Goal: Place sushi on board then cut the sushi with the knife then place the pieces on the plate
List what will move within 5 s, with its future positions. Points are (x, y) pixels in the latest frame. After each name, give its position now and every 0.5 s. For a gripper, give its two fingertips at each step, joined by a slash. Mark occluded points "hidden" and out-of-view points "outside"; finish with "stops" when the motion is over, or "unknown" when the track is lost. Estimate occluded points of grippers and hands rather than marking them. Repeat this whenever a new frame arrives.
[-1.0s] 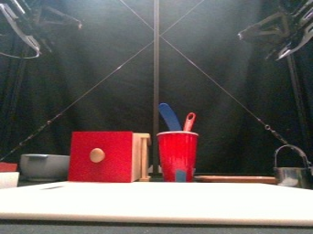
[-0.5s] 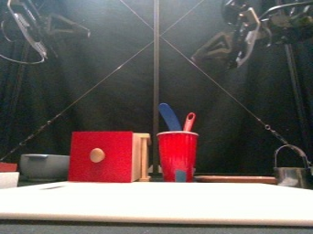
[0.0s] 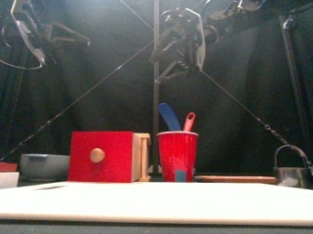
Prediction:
dark green sushi roll: hidden hidden hidden hidden hidden hidden hidden hidden hidden (113, 116) (127, 83)
left gripper: (89, 42)/(88, 44) (87, 60)/(86, 63) (84, 70)/(83, 73) (78, 79)/(77, 81) (75, 82)/(73, 84) stops
right gripper: (152, 61)/(157, 82) (122, 80)/(133, 100) (103, 99)/(120, 109) (93, 115)/(114, 119) (91, 126)/(114, 128) (89, 129)/(115, 132) (87, 135)/(115, 137) (91, 143)/(115, 144) (100, 139)/(116, 141) (106, 105)/(120, 107) (122, 71)/(135, 71)

